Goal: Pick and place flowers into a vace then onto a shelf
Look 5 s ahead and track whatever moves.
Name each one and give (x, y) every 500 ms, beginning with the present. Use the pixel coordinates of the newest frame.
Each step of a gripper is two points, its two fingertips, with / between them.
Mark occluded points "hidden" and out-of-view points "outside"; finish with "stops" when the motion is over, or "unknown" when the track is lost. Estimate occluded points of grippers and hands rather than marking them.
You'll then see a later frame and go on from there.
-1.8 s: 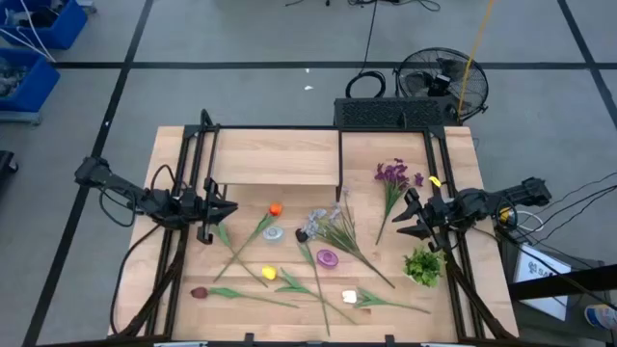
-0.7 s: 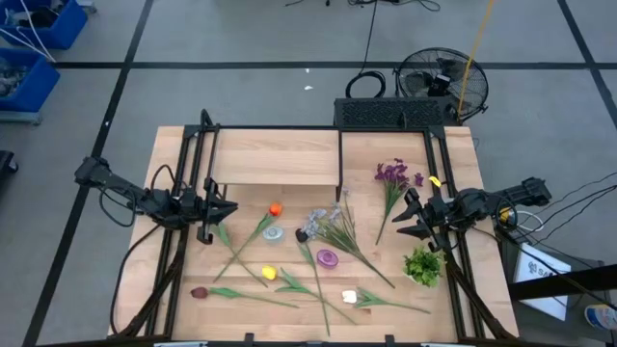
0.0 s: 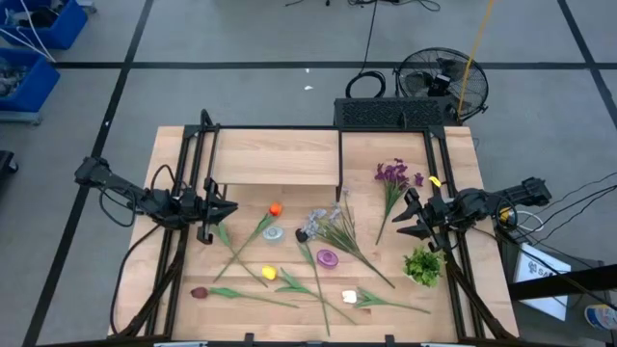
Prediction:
robot's left gripper: (238, 206)/(237, 209) (238, 206)/(237, 209) (237, 204)/(237, 207) (222, 192)/(221, 195) (229, 204)/(228, 207) (264, 226)/(264, 234) (277, 236)/(279, 244) (269, 229)/(273, 236) (273, 231)/(277, 238) (273, 232)/(274, 234) (264, 225)/(265, 228)
robot's right gripper: (395, 233)/(391, 224) (395, 232)/(391, 224) (402, 219)/(397, 212) (427, 183)/(420, 178) (420, 179)/(415, 174) (415, 181)/(413, 174) (409, 180)/(406, 168) (346, 212)/(346, 202) (342, 208)/(343, 198) stops

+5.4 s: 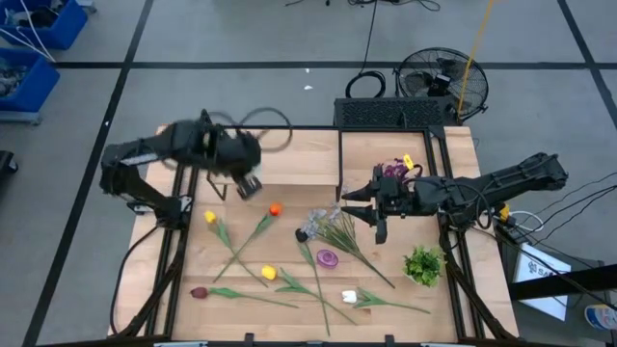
clear glass vase: (252, 173) (243, 151) hidden hidden hidden hidden (239, 153) stops
robot's left gripper: (248, 165)/(250, 167) (236, 156)/(237, 158) (242, 150)/(244, 154) (239, 150)/(242, 155) (236, 145)/(240, 150) (237, 140)/(240, 145) (246, 136)/(250, 140) stops
robot's right gripper: (341, 207)/(342, 197) (341, 207)/(342, 197) (341, 207)/(342, 197) (341, 207)/(342, 197) (341, 207)/(342, 197) (341, 208)/(342, 198) (324, 229)/(322, 218) (325, 260)/(324, 251) (325, 263)/(325, 254) (326, 256)/(326, 247) (328, 253)/(328, 246)

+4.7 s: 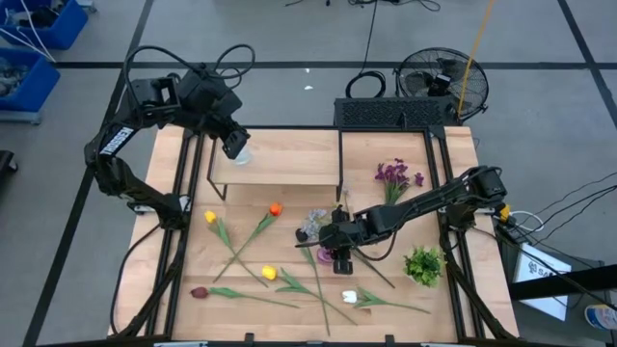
purple glass vase: (327, 255) (323, 241) (319, 226) (311, 180) (310, 155) stops
robot's left gripper: (246, 132)/(249, 136) (246, 132)/(249, 136) (246, 132)/(249, 136) (245, 130)/(248, 134) (245, 129)/(248, 133) (243, 125)/(247, 129) (247, 138)/(250, 142) (240, 219)/(243, 224) (252, 244)/(255, 248) (251, 234)/(254, 237) (251, 235)/(251, 235)
robot's right gripper: (327, 254)/(327, 245) (327, 250)/(327, 248) (324, 230)/(324, 229) (307, 157)/(307, 156) (312, 150)/(312, 149) (310, 149)/(312, 143) (310, 152)/(310, 145) (351, 209)/(349, 202) (356, 231)/(353, 226) stops

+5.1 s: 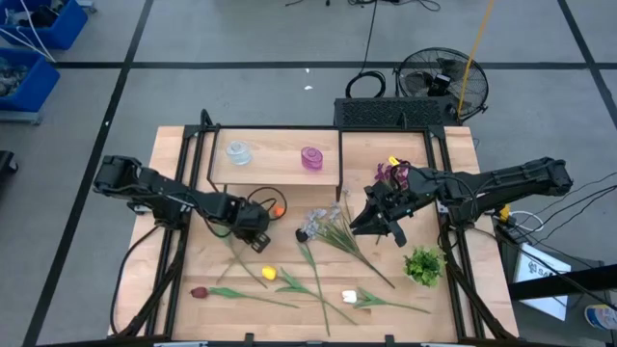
orange tulip: (253, 239) (270, 207) (224, 130) (224, 108) (233, 107) (241, 108) (247, 111) (251, 115) stops
dark red tulip: (239, 297) (238, 307) stops
robot's left gripper: (256, 238)/(257, 238) (279, 226)/(279, 226) (222, 117)/(223, 117) (224, 107)/(225, 108) (234, 97)/(235, 98) (240, 104)/(243, 105) (239, 113)/(245, 115) (241, 117)/(247, 120) (222, 190)/(226, 193) (227, 243)/(232, 244) (230, 242)/(235, 241)

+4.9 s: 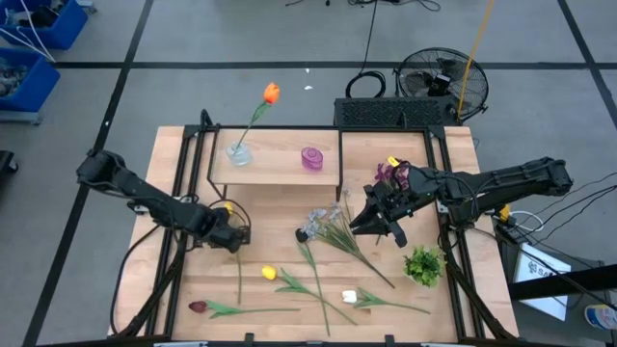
yellow tulip: (234, 249) (235, 239) (236, 229) (233, 209) (213, 146) (203, 107) (206, 104) (208, 100) (212, 98) (228, 103) (242, 113)
robot's left gripper: (230, 243)/(235, 243) (227, 236)/(232, 236) (231, 233)/(235, 233) (256, 233)/(256, 233) (229, 133)/(229, 133) (202, 104)/(202, 104) (204, 99)/(204, 99) (207, 96)/(207, 96) (211, 91)/(211, 91) (225, 94)/(227, 94) (229, 101)/(236, 102)

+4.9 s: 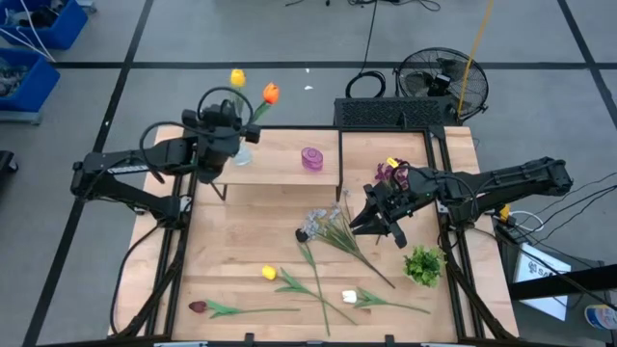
yellow tulip: (236, 110) (265, 124) stops
dark red tulip: (238, 309) (238, 309) (238, 309) (238, 309) (238, 309) (238, 310) (231, 300) (252, 278) (273, 256) (289, 238) (290, 238)
robot's left gripper: (228, 99)/(234, 101) (229, 100)/(237, 103) (248, 153)/(251, 159) (232, 274)/(235, 280) (212, 305)/(213, 312) (221, 305)/(221, 312) (216, 301)/(216, 301) (228, 250)/(228, 250) (249, 228)/(249, 228) (267, 223)/(267, 223) (262, 236)/(262, 236)
robot's right gripper: (353, 232)/(350, 227) (353, 232)/(350, 227) (353, 232)/(350, 227) (353, 232)/(350, 227) (353, 233)/(350, 227) (353, 233)/(350, 227) (351, 232)/(349, 227) (306, 233)/(303, 225) (302, 255)/(301, 248) (302, 258)/(301, 252) (298, 252)/(298, 247)

